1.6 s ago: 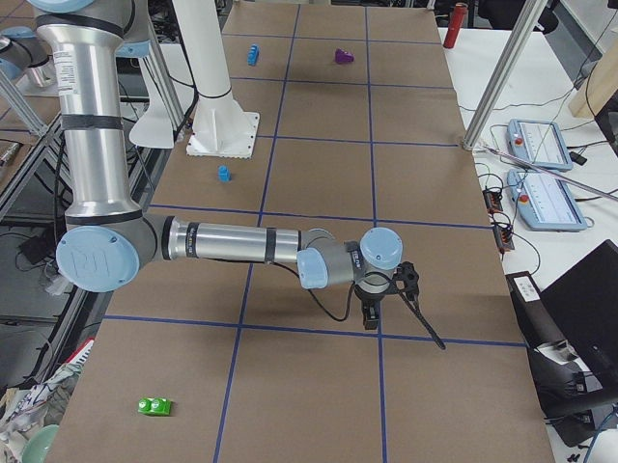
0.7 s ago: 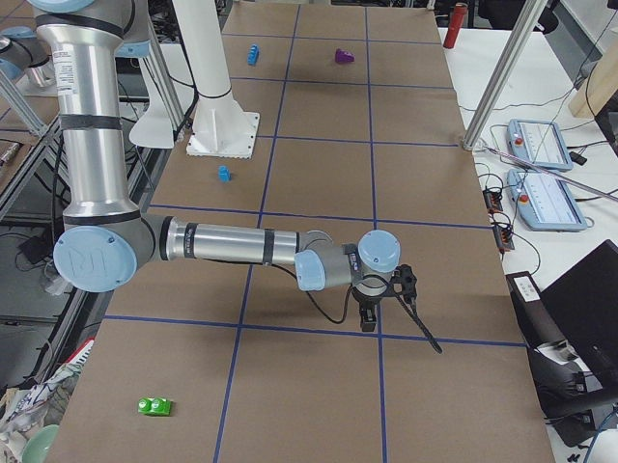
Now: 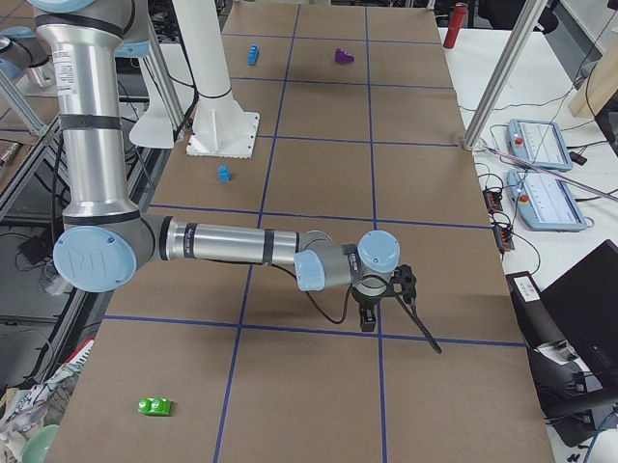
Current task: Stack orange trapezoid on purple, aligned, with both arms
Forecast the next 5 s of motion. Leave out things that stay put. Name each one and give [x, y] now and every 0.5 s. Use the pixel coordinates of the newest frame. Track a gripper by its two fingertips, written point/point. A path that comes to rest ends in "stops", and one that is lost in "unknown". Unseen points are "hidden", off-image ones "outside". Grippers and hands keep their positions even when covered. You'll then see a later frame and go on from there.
purple trapezoid block: [344, 57] [344, 57] [344, 57] [344, 57] [344, 57] [344, 57] [344, 57] [344, 59] [346, 72] [347, 84] [343, 110]
robot's left gripper: outside/[351, 9] [350, 9]/[348, 17] [349, 14]/[347, 22] [341, 33]/[341, 43] [343, 43]/[344, 53] [344, 49]/[345, 59] [343, 50]/[344, 60] [342, 53]/[342, 61] [346, 57]/[346, 61] [347, 80]/[348, 83] [340, 116]/[341, 119]
robot's right gripper: [360, 293]/[364, 324] [362, 289]/[366, 321] [362, 286]/[367, 318] [362, 285]/[366, 316] [361, 285]/[366, 317] [361, 285]/[366, 317] [361, 285]/[365, 316] [360, 284]/[365, 315] [359, 276]/[364, 306] [358, 263]/[364, 293] [359, 258]/[365, 288]

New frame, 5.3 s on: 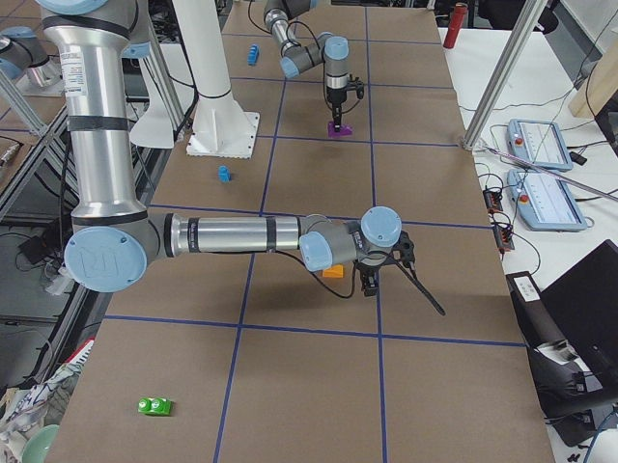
orange trapezoid block: [332, 270] [332, 270] [332, 270] [332, 270] [332, 270] [332, 270] [332, 270] [332, 270] [333, 265] [336, 247] [339, 196]
robot's left gripper: [336, 129]/[336, 134] [335, 133]/[336, 137] [335, 132]/[335, 139] [337, 126]/[337, 138] [340, 123]/[340, 136] [341, 122]/[341, 134] [340, 122]/[342, 133] [341, 121]/[342, 133] [341, 121]/[342, 133] [342, 119]/[343, 130] [347, 103]/[348, 115]
robot's right gripper: [358, 258]/[365, 288] [357, 258]/[363, 288] [357, 258]/[364, 287] [357, 257]/[363, 286] [360, 243]/[361, 269] [347, 244]/[349, 267] [337, 250]/[339, 273] [332, 258]/[333, 280] [332, 264]/[333, 278] [339, 248]/[339, 257] [355, 180]/[355, 188]

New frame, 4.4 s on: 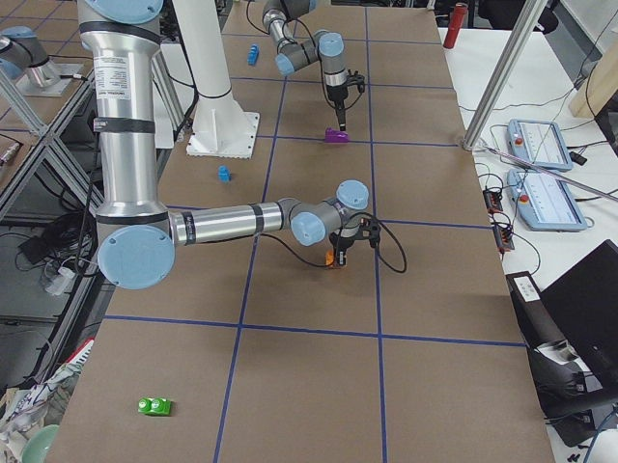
orange trapezoid block: [335, 259] [338, 209] [341, 158] [343, 121] [338, 121] [337, 122] [335, 124] [334, 125] stops
robot's left gripper: [341, 120]/[343, 131] [346, 108]/[347, 120] [353, 85]/[352, 97] [358, 66]/[356, 78] stops
robot's right gripper: [335, 258]/[335, 267] [355, 198]/[355, 206] [347, 140]/[347, 147] [343, 119]/[342, 125] [339, 119]/[338, 126] [338, 122]/[338, 128] [336, 123]/[336, 129] stops

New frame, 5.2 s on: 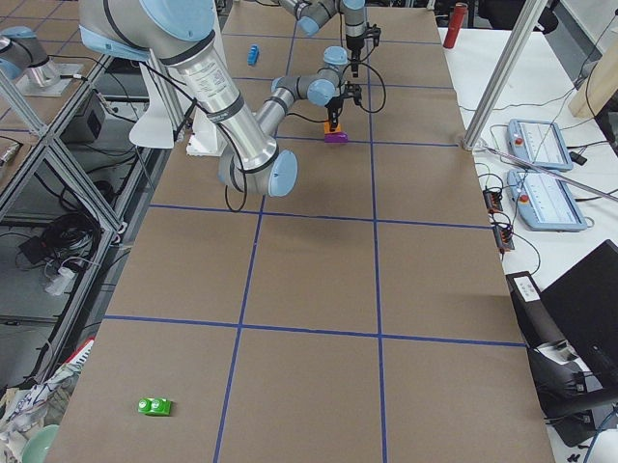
robot's left gripper: [358, 65]/[355, 77] [357, 65]/[356, 77] [357, 65]/[355, 78] [357, 65]/[355, 78] [352, 56]/[350, 69] [353, 34]/[349, 44] [359, 8]/[353, 17] outside/[347, 7] outside/[347, 5] stops
robot's right gripper: [331, 126]/[332, 132] [330, 128]/[331, 134] [329, 130]/[330, 135] [330, 121]/[332, 133] [334, 121]/[335, 138] [343, 167]/[348, 186] [343, 226]/[351, 251] [333, 259]/[340, 289] [340, 265]/[346, 295] stops

